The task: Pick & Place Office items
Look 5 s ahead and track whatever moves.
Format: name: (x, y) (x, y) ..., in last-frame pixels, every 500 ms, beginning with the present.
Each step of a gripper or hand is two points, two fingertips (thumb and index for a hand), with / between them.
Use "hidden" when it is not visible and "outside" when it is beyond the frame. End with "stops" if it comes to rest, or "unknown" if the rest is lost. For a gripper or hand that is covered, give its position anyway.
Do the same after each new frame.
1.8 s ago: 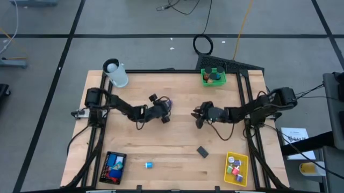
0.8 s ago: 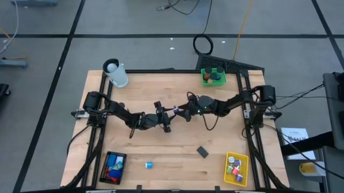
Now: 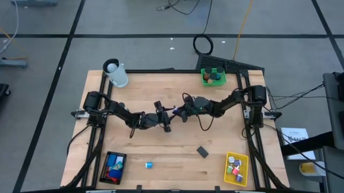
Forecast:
purple thread spool: (176, 110) (176, 110) hidden hidden hidden hidden hidden hidden hidden (231, 177) (231, 177)
robot's left gripper: (174, 109)/(176, 115) (168, 106)/(172, 114) (166, 111)/(167, 114) (166, 113)/(166, 114) (165, 113)/(166, 114) (165, 113)/(166, 114) (165, 113)/(166, 114) (165, 113)/(165, 115) (165, 115)/(165, 116) stops
robot's right gripper: (172, 111)/(174, 109) (172, 112)/(173, 110) (180, 112)/(182, 109) (204, 123)/(207, 120) (225, 157)/(227, 154) (233, 181)/(235, 177) (233, 178)/(235, 173) (233, 178)/(235, 173) (237, 180)/(238, 177) (218, 160)/(218, 159) (189, 137)/(189, 136)

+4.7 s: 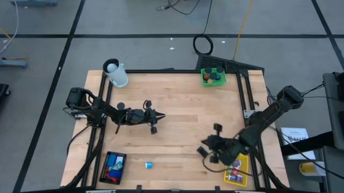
dark gray eraser: (203, 152) (203, 152) (203, 152) (203, 152) (203, 152) (203, 152) (202, 149) (192, 138) (181, 130) (178, 127) (176, 126)
robot's left gripper: (165, 115)/(166, 116) (166, 118)/(166, 119) (166, 121)/(166, 122) (166, 121)/(166, 122) (166, 121)/(166, 122) (166, 121)/(166, 122) (165, 122)/(166, 124) (169, 124)/(170, 130) (173, 126)/(174, 131) (173, 123)/(174, 128) (173, 123)/(174, 128)
robot's right gripper: (202, 143)/(203, 143) (190, 136)/(190, 136) (202, 142)/(202, 142) (205, 155)/(209, 150) (204, 157)/(209, 149) (204, 156)/(208, 150) (205, 154)/(208, 149) (195, 140)/(198, 135) (184, 131)/(185, 126) (180, 128)/(182, 122) (179, 127)/(181, 122)

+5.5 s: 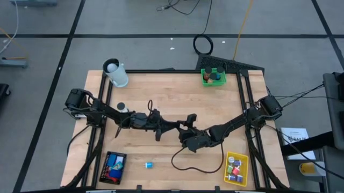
dark gray eraser: (175, 125) (174, 124) (164, 126) (142, 139) hidden hidden hidden (113, 167) (113, 167) hidden hidden
clear plastic bag: hidden (290, 181) (271, 174) (267, 175) stops
human hand: outside (297, 182)/(298, 178) (284, 176)/(283, 172) outside outside outside outside outside outside outside outside
robot's left gripper: (174, 124)/(174, 127) (173, 123)/(174, 125) (164, 123)/(164, 126) (135, 144)/(135, 146) (115, 162)/(114, 164) (113, 166)/(113, 171) (127, 154)/(124, 161) (150, 139)/(150, 142) (156, 155)/(156, 156) (124, 176)/(124, 176) (117, 171)/(116, 171)
robot's right gripper: (176, 127)/(178, 121) (177, 131)/(179, 122) (183, 130)/(186, 123) (183, 131)/(184, 128) (183, 130)/(183, 128) (183, 130)/(183, 128) (182, 129)/(183, 127) (182, 128)/(183, 126) (184, 128)/(184, 126) stops

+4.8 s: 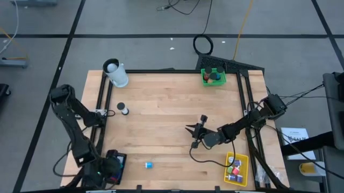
white bottle with black cap: (123, 108) (123, 108) (123, 108) (123, 108) (123, 108) hidden hidden hidden hidden (175, 101) (182, 103)
robot's left gripper: (118, 176)/(118, 176) (117, 162)/(117, 162) (122, 160)/(122, 161) (138, 140)/(138, 140) (125, 112)/(129, 117) (118, 103)/(126, 110) (119, 104)/(126, 111) (120, 105)/(125, 110) (146, 94)/(150, 99) (174, 94)/(176, 100) (182, 99)/(184, 105)
robot's right gripper: (185, 127)/(186, 125) (185, 127)/(186, 125) (185, 127)/(186, 125) (185, 127)/(186, 125) (185, 127)/(186, 125) (185, 127)/(186, 125) (185, 127)/(186, 125) (185, 127)/(186, 125) (186, 129)/(186, 127) (192, 136)/(192, 134) (193, 138)/(193, 136)

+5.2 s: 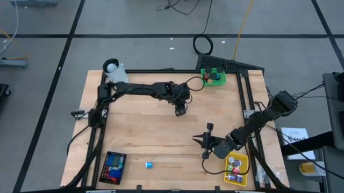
robot's left gripper: (182, 99)/(184, 106) (182, 98)/(184, 105) (181, 97)/(183, 104) (181, 97)/(183, 106) (176, 99)/(176, 110) (162, 107)/(163, 111) (154, 109)/(154, 110) stops
robot's right gripper: (193, 138)/(193, 136) (193, 138)/(193, 136) (193, 138)/(193, 136) (193, 138)/(193, 136) (193, 138)/(193, 136) (190, 126)/(190, 124) (191, 103)/(193, 101) (183, 106)/(189, 99) (177, 106)/(184, 97) (178, 106)/(183, 99) (189, 102)/(193, 97)

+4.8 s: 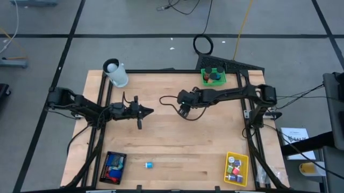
robot's right gripper: (181, 105)/(185, 100) (209, 101)/(215, 97) (221, 97)/(226, 94) (220, 97)/(228, 94) (219, 90)/(223, 88) (219, 74)/(224, 73) (217, 74)/(222, 72) (217, 75)/(222, 74) (219, 73)/(224, 72) (220, 76)/(224, 75) (219, 76)/(224, 76)

